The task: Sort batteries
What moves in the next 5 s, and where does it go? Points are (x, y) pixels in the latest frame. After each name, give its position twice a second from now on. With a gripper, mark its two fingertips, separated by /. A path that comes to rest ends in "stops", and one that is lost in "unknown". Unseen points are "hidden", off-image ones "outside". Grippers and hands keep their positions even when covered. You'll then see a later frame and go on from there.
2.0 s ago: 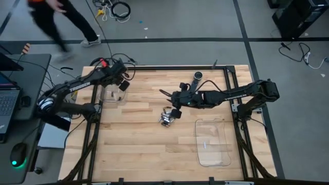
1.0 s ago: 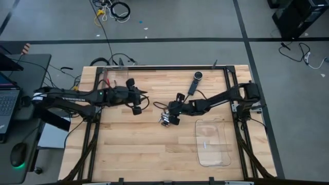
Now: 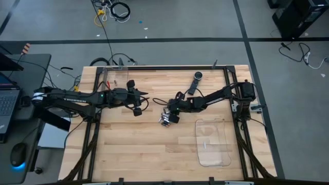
dark cylindrical battery: (168, 107) (168, 107) (168, 107) (166, 105) (160, 105) (158, 105) (157, 104) (156, 104) (156, 104) (156, 103) hidden
robot's left gripper: (148, 94)/(149, 97) (148, 94)/(149, 97) (148, 94)/(149, 97) (149, 97)/(150, 100) (156, 102)/(156, 105) (157, 103)/(157, 106) (156, 103)/(156, 106) (158, 102)/(158, 106) (158, 102)/(158, 106) (158, 103)/(158, 103) (145, 98)/(145, 99)
robot's right gripper: (169, 109)/(170, 105) (169, 109)/(170, 106) (169, 108)/(169, 107) (168, 105)/(168, 104) (161, 107)/(161, 107) (161, 106)/(161, 106) (161, 105)/(162, 105) (160, 105)/(160, 105) (159, 105)/(159, 104) (159, 105)/(159, 104) (160, 101)/(161, 100)

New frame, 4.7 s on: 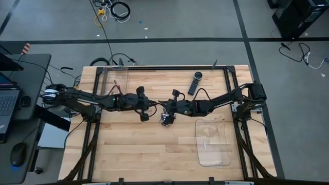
robot's left gripper: (156, 102)/(156, 103) (136, 87)/(136, 87) (116, 76)/(116, 76) (112, 80)/(112, 80) (119, 77)/(119, 78) (121, 79)/(121, 79) (122, 79)/(123, 80) (122, 75)/(125, 77) (138, 74)/(139, 77) (141, 89)/(142, 93) (145, 94)/(145, 97)
robot's right gripper: (159, 103)/(160, 103) (161, 101)/(161, 99) (161, 102)/(161, 100) (160, 103)/(161, 102) (161, 103)/(161, 102) (161, 103)/(161, 102) (161, 103)/(161, 102) (161, 103)/(162, 102) (169, 113)/(169, 111) (176, 119)/(176, 117) (173, 117)/(174, 115)

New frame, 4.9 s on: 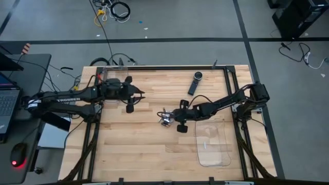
robot's right gripper: (174, 117)/(174, 115) (167, 120)/(168, 118) (163, 129)/(163, 127) (165, 127)/(165, 124) (166, 127)/(166, 124) (167, 126)/(167, 123) (165, 127)/(165, 124) (165, 126)/(165, 123) (165, 128)/(166, 125) stops

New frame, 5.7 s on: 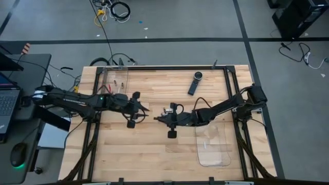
black and copper battery: (156, 118) (155, 117) (155, 116) (154, 115) hidden hidden hidden hidden hidden hidden (111, 94)
robot's left gripper: (149, 111)/(149, 115) (156, 115)/(155, 119) (157, 115)/(156, 118) (156, 113)/(156, 114) (137, 103)/(138, 104) (113, 92)/(114, 93) (109, 95)/(109, 95) (106, 96)/(107, 97) (105, 96)/(107, 97) (105, 94)/(107, 96) (123, 77)/(125, 80)
robot's right gripper: (159, 120)/(159, 118) (158, 117)/(158, 116) (158, 117)/(158, 116) (158, 117)/(158, 114) (162, 113)/(163, 109) (162, 112)/(163, 108) (162, 113)/(163, 109) (162, 114)/(163, 110) (162, 114)/(163, 110) (162, 114)/(163, 110) (165, 116)/(166, 113)

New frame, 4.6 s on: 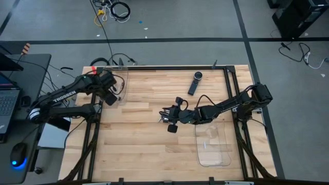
black cylindrical battery: (166, 121) (166, 121) (166, 121) (166, 121) (166, 121) (166, 121) (162, 122) (157, 120) (155, 116) (153, 114) (153, 114)
robot's left gripper: (106, 92)/(108, 94) (127, 76)/(129, 80) (137, 83)/(138, 87) (139, 88)/(140, 92) (139, 89)/(139, 93) (140, 90)/(141, 94) (146, 104)/(146, 108) (153, 113)/(152, 117) (152, 115)/(151, 119) (155, 113)/(154, 117) (155, 113)/(154, 114)
robot's right gripper: (162, 113)/(163, 109) (166, 120)/(167, 117) (169, 127)/(169, 123) (169, 125)/(169, 121) (168, 126)/(168, 122) (168, 125)/(168, 124) (164, 125)/(164, 124) (156, 119)/(157, 118) (156, 116)/(156, 115) stops

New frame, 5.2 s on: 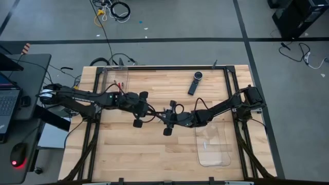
black cylindrical battery: (152, 114) hidden hidden hidden hidden (117, 91) (117, 91) hidden hidden hidden hidden
robot's left gripper: (154, 112)/(154, 113) (130, 93)/(131, 94) (115, 82)/(115, 83) (115, 83)/(115, 84) (115, 82)/(117, 85) (123, 73)/(126, 76) (137, 80)/(138, 85) (142, 90)/(143, 95) (145, 94)/(146, 99) stops
robot's right gripper: (156, 116)/(156, 113) (159, 114)/(160, 111) (159, 114)/(160, 111) (159, 112)/(160, 110) (159, 110)/(160, 108) (163, 115)/(164, 113) (170, 115)/(170, 113) (174, 119)/(174, 116) (174, 117)/(174, 116) (174, 119)/(174, 119) (173, 123)/(173, 123)

